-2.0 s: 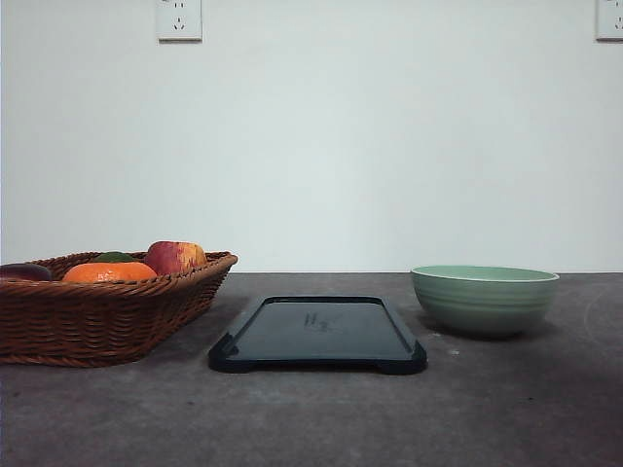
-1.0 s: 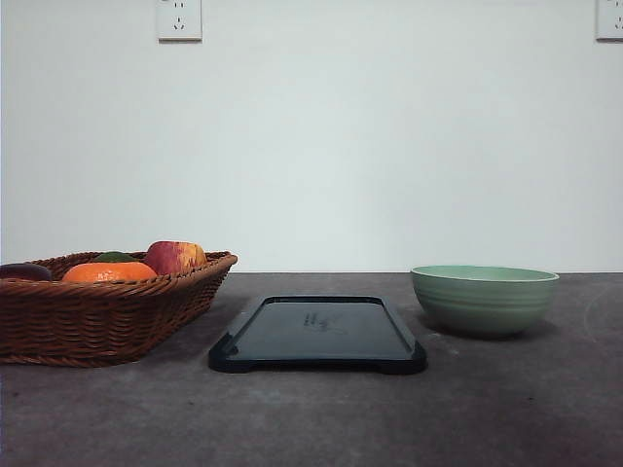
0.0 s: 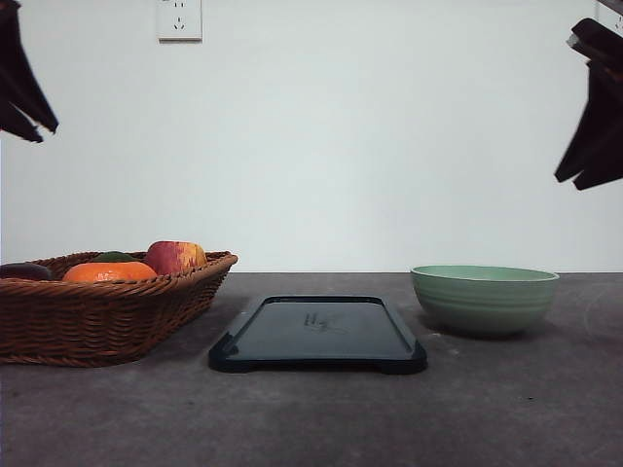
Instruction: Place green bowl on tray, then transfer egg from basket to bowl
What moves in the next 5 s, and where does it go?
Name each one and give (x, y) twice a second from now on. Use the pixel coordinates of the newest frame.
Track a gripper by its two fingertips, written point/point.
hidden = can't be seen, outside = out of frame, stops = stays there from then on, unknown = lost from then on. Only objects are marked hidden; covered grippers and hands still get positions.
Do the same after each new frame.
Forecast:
green ceramic bowl: (485, 301) (485, 301) (485, 301) (485, 301) (488, 291) (493, 246) (372, 206) (328, 248) (316, 274) (314, 292) (311, 295)
robot's right gripper: (544, 175)/(577, 190) (554, 141)/(595, 155) (541, 179)/(577, 187) (533, 276)/(566, 282) (547, 303)/(547, 303) (543, 240)/(543, 240) (409, 194)/(409, 194) (368, 244)/(368, 244) (362, 271)/(362, 271) (358, 289)/(364, 290) (357, 253)/(369, 256)

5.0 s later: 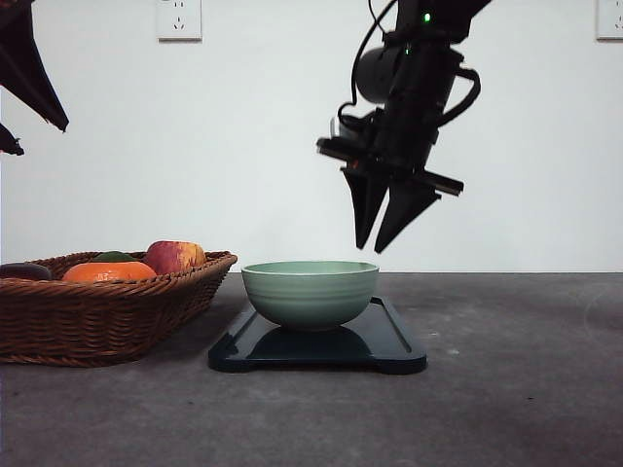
robot's left gripper: (32, 146)/(63, 130) (32, 146)/(63, 130) (32, 146)/(63, 130) (31, 147)/(63, 130) (55, 156)/(86, 141) (101, 212)/(131, 206) (106, 269)/(142, 265) (111, 296)/(146, 292) (112, 304)/(148, 300) (117, 304)/(141, 302) (113, 306)/(136, 304)
robot's right gripper: (357, 253)/(369, 256) (375, 203)/(387, 207) (453, 206)/(466, 210) (539, 200)/(553, 206) (537, 169)/(561, 181) stops

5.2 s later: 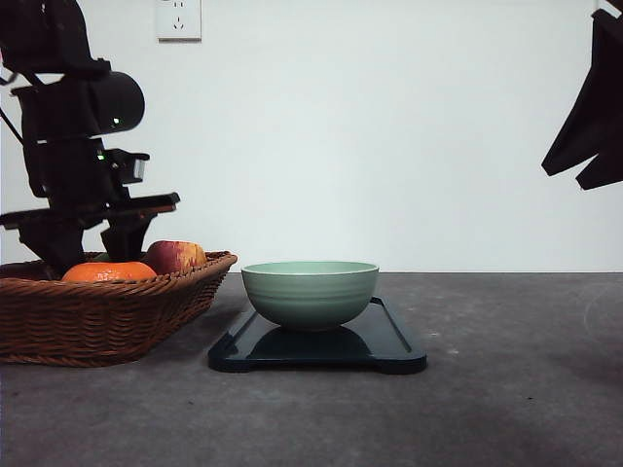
brown egg: hidden (119, 201) (198, 133) (280, 162) (307, 235) hidden hidden hidden hidden hidden hidden
robot's left gripper: (111, 302)/(127, 300) (111, 216)/(128, 213) (209, 121)/(224, 115) (304, 150)/(319, 144) (318, 244)/(334, 241) (321, 283)/(336, 282) (317, 298)/(339, 296) (316, 299)/(342, 297) (312, 284)/(345, 280) (303, 208)/(336, 200) (233, 145)/(267, 132)
robot's right gripper: (541, 171)/(565, 183) (541, 171)/(565, 183) (541, 172)/(565, 183) (541, 172)/(565, 183) (552, 186)/(576, 197) (553, 188)/(578, 199) (555, 190)/(580, 202) (557, 194)/(583, 205) stops

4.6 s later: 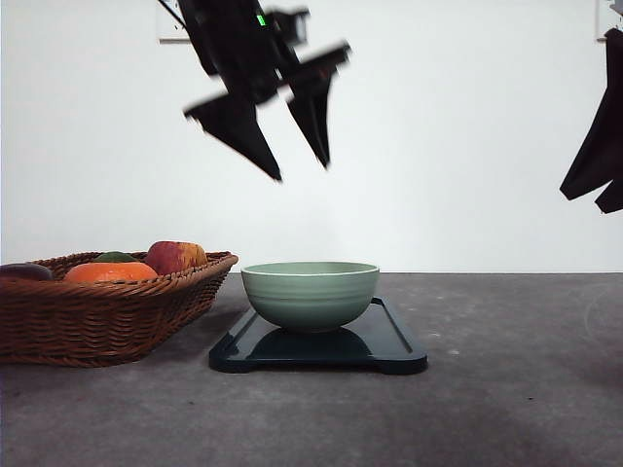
robot's left gripper: (295, 182)/(328, 172) (205, 143)/(240, 129) (46, 149)/(88, 132) outside/(4, 156) outside outside outside outside stops
robot's right gripper: (559, 196)/(585, 207) (559, 196)/(584, 207) (559, 196)/(584, 206) (556, 193)/(580, 202) (565, 195)/(567, 196) (564, 193)/(565, 194) (564, 193)/(565, 194) (563, 193)/(565, 194) (563, 193)/(565, 194) (588, 173)/(589, 173) outside

